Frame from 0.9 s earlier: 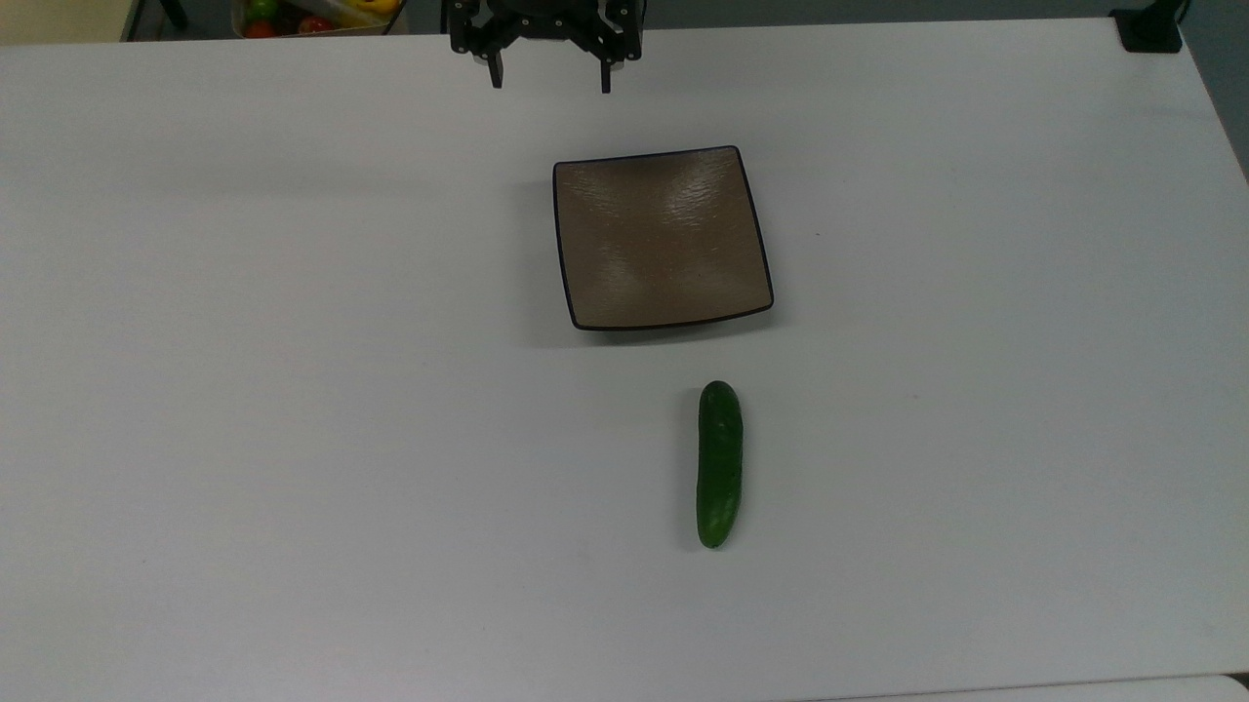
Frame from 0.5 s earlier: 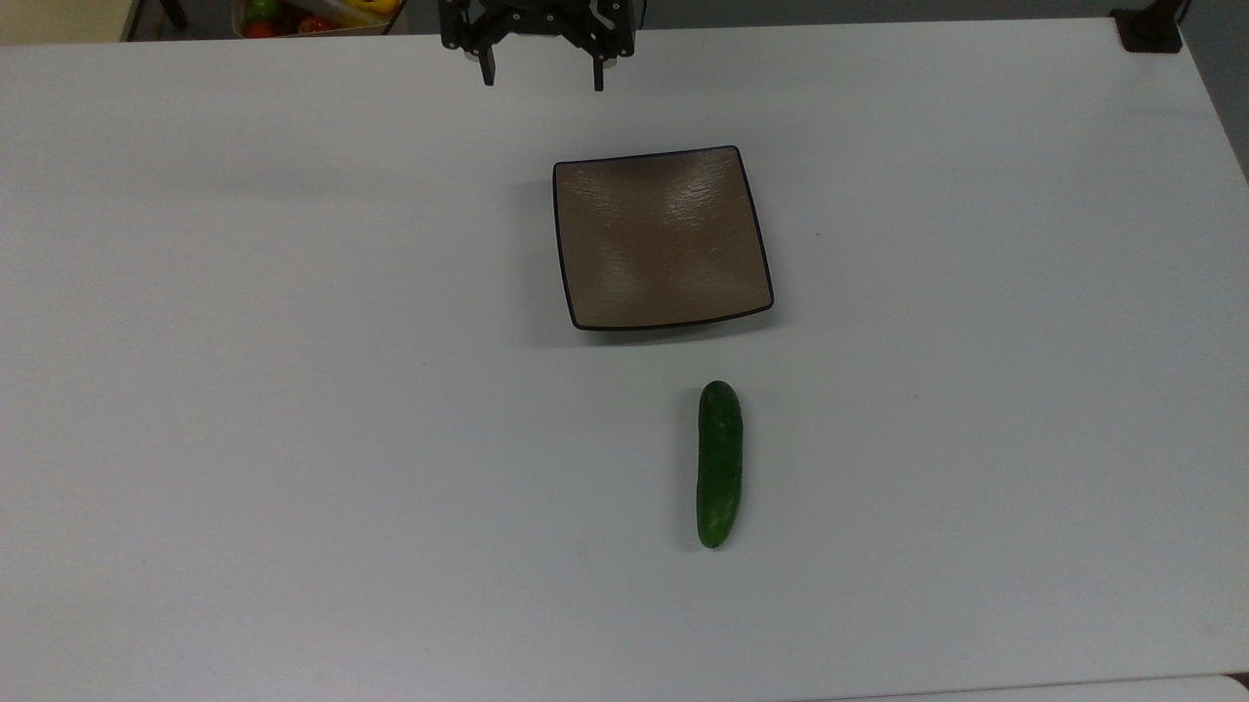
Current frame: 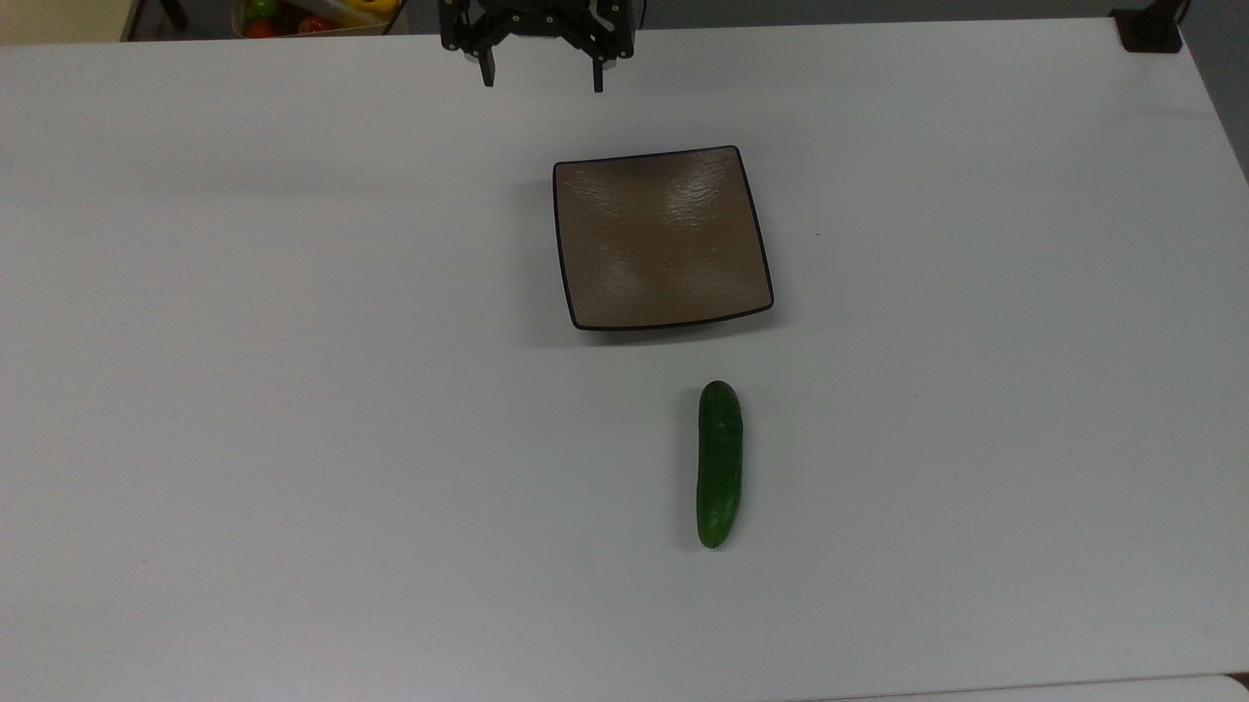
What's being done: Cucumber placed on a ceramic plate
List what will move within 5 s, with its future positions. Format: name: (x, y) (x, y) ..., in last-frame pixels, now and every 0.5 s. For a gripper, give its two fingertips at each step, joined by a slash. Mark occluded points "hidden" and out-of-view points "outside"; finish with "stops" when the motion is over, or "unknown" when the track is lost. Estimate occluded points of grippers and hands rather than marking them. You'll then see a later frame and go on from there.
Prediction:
green cucumber: (720, 464) (720, 464) (720, 464) (720, 464) (720, 464) (720, 464) (720, 464) (692, 458) (685, 457) (676, 438) (668, 380)
gripper: (498, 81)/(596, 86) (498, 81)/(596, 86) (506, 108)/(603, 117) (541, 230)/(637, 255) (636, 365)/(726, 391) (656, 418)/(742, 442) (662, 424)/(747, 449) (672, 435)/(730, 455) (681, 443)/(719, 457) (653, 432)/(694, 447) (658, 362)/(701, 375)

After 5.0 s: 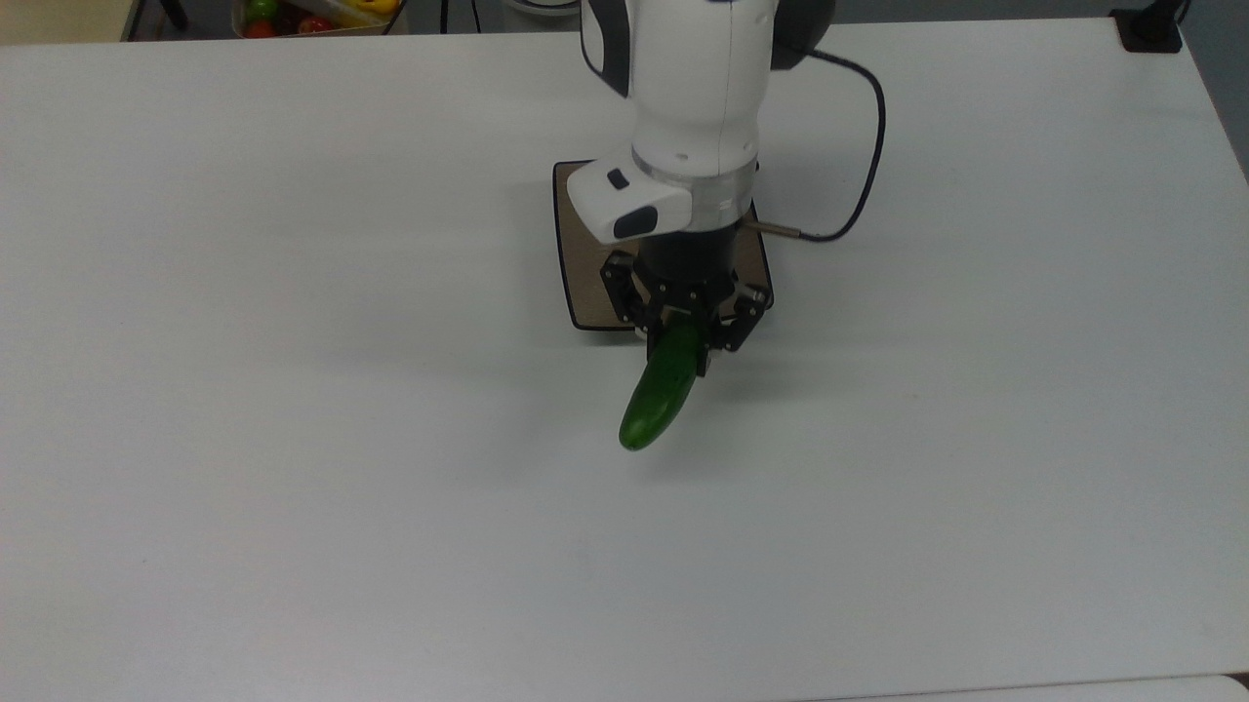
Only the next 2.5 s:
green cucumber: (669, 374) (687, 304) (685, 281) (674, 250) (660, 252) (662, 252)
gripper: (659, 355)/(701, 368) (678, 289)/(719, 297) (666, 261)/(731, 271) (647, 231)/(735, 242) (593, 116)/(687, 121) (517, 86)/(615, 93)

